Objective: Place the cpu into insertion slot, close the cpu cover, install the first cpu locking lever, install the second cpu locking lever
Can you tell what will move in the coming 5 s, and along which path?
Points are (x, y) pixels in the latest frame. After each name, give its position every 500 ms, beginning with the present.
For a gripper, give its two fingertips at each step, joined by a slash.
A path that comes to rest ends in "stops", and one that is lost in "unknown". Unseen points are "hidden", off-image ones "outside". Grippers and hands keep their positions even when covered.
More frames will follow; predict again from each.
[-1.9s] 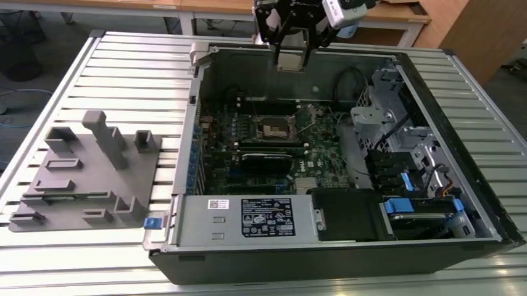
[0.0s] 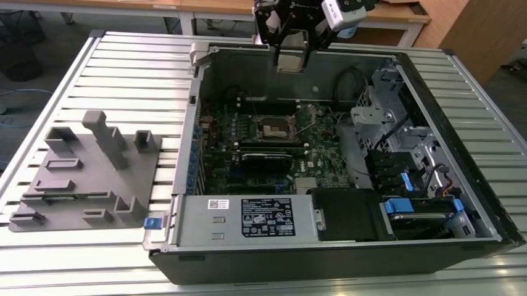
silver square CPU: (289, 63) (289, 64) (289, 64) (289, 65) (288, 66) (288, 67) (288, 67) (288, 70) (287, 72) (287, 75) (287, 78)
gripper: (299, 75)/(276, 74) (299, 75)/(276, 74) (299, 75)/(276, 74) (299, 76)/(276, 75) (299, 76)/(275, 75) (299, 78)/(275, 76) (299, 78)/(275, 77) (298, 79)/(275, 78) (298, 82)/(275, 81) (297, 85)/(274, 84) (296, 88)/(274, 87)

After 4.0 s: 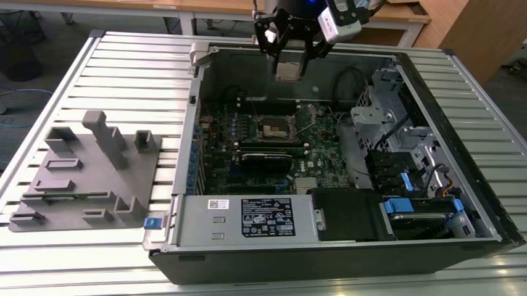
silver square CPU: (287, 72) (287, 75) (287, 78) (287, 79) (287, 81) (287, 82) stops
gripper: (298, 82)/(275, 81) (297, 85)/(274, 84) (296, 88)/(274, 87) (296, 89)/(274, 88) (296, 91)/(274, 90) stops

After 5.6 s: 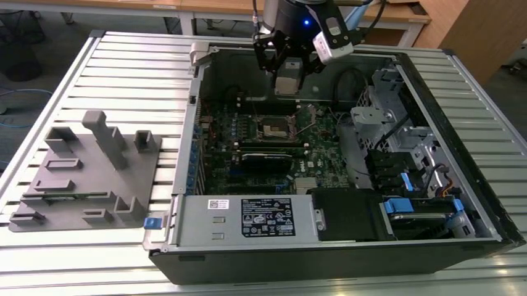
silver square CPU: (287, 86) (286, 86) (286, 87) (286, 87) (286, 87) (286, 89) (285, 91) (285, 95) stops
gripper: (296, 94)/(274, 94) (296, 95)/(274, 94) (295, 95)/(274, 94) (295, 95)/(274, 95) (295, 95)/(274, 95) (295, 97)/(274, 96) (295, 99)/(273, 99) (294, 102)/(273, 102) stops

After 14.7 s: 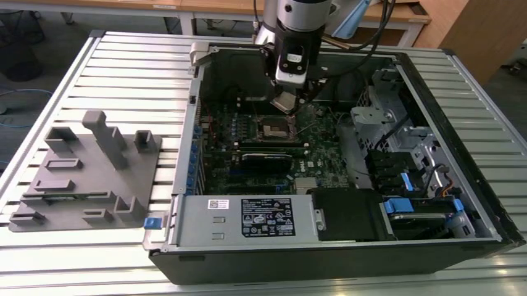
gripper: (296, 115)/(279, 104) (296, 115)/(280, 104) (296, 116)/(281, 104) (296, 117)/(282, 104) (295, 118)/(283, 104) (295, 118)/(284, 104) (294, 119)/(285, 105) (294, 120)/(286, 105) stops

